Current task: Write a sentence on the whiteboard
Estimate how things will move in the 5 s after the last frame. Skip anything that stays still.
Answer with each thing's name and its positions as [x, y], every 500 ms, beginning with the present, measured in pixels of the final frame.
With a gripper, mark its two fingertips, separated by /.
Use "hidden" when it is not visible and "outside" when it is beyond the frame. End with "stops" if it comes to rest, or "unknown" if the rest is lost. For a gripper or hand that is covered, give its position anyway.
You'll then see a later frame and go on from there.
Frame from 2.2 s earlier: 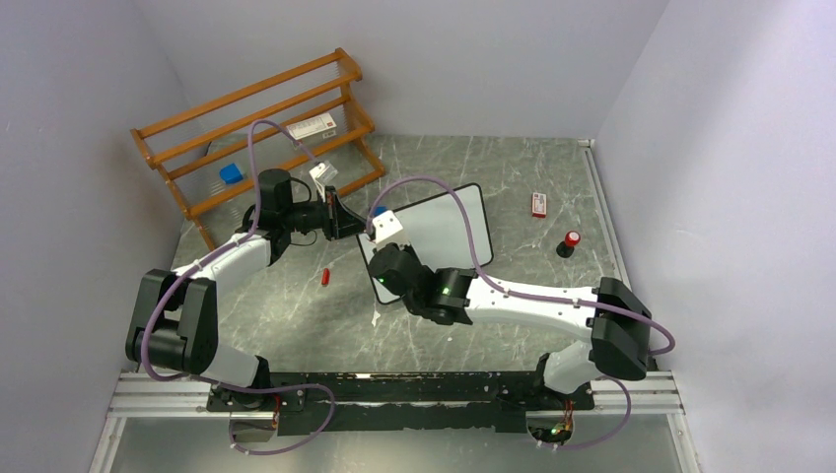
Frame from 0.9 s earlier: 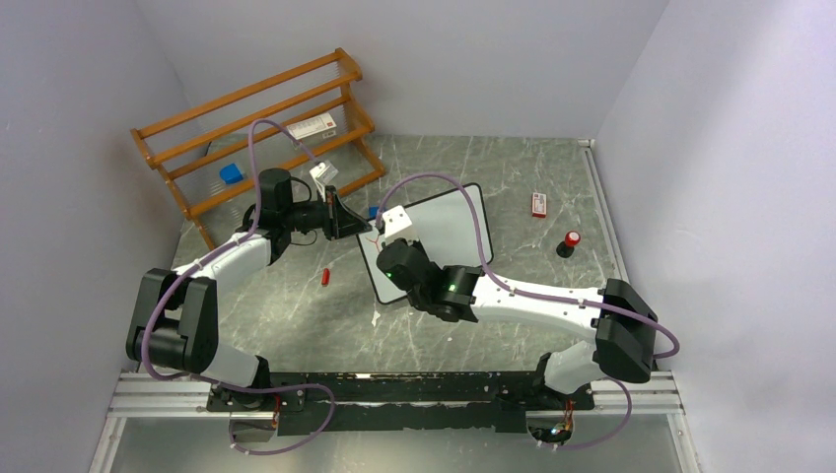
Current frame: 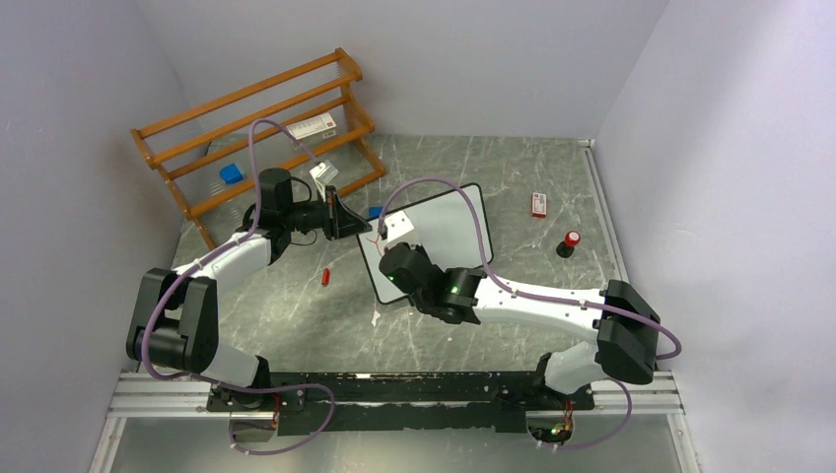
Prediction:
robot's right gripper: [403, 260]/[407, 258] [408, 259]/[410, 257] [407, 254]/[410, 252] [407, 251]/[410, 249] [407, 251]/[410, 250] [408, 255]/[411, 254] [411, 258]/[414, 257] [414, 258]/[417, 256] [419, 246]/[422, 245] stops

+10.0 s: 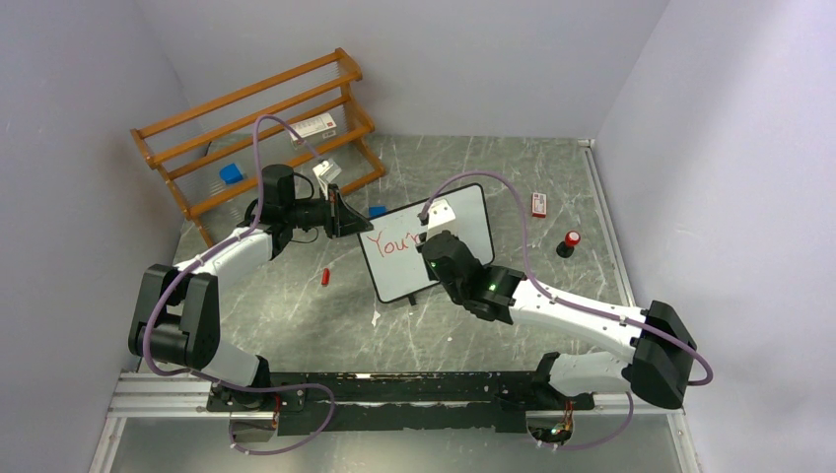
red whiteboard marker: [426, 239] [426, 238] [427, 237] [427, 235] [426, 233] [425, 234] [426, 238] [428, 239] [435, 236] [446, 233] [452, 231]
robot's right gripper: [428, 248]/[432, 247] [429, 249]/[433, 247] [431, 247]/[434, 246] [432, 245]/[436, 243] [431, 241]/[434, 240] [428, 243]/[431, 242] [430, 249]/[433, 247] [435, 250]/[438, 248] [437, 245]/[440, 244] [449, 239]/[452, 238] [452, 237]/[456, 236]

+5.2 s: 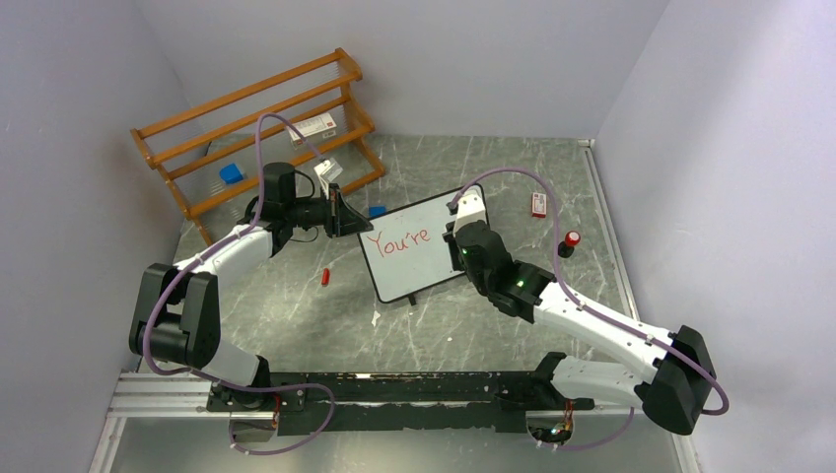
red whiteboard marker: [452, 231] [440, 243] [421, 259] [402, 271] [389, 276] hidden hidden hidden hidden hidden hidden
robot's right gripper: [452, 238]/[456, 237] [448, 244]/[451, 242] [423, 265]/[425, 264] [406, 277]/[409, 275] [394, 280]/[397, 278] [392, 280]/[395, 278] [390, 280]/[393, 278] [387, 283]/[390, 281] [387, 285]/[390, 283] [391, 287]/[393, 285] [393, 283]/[396, 281]

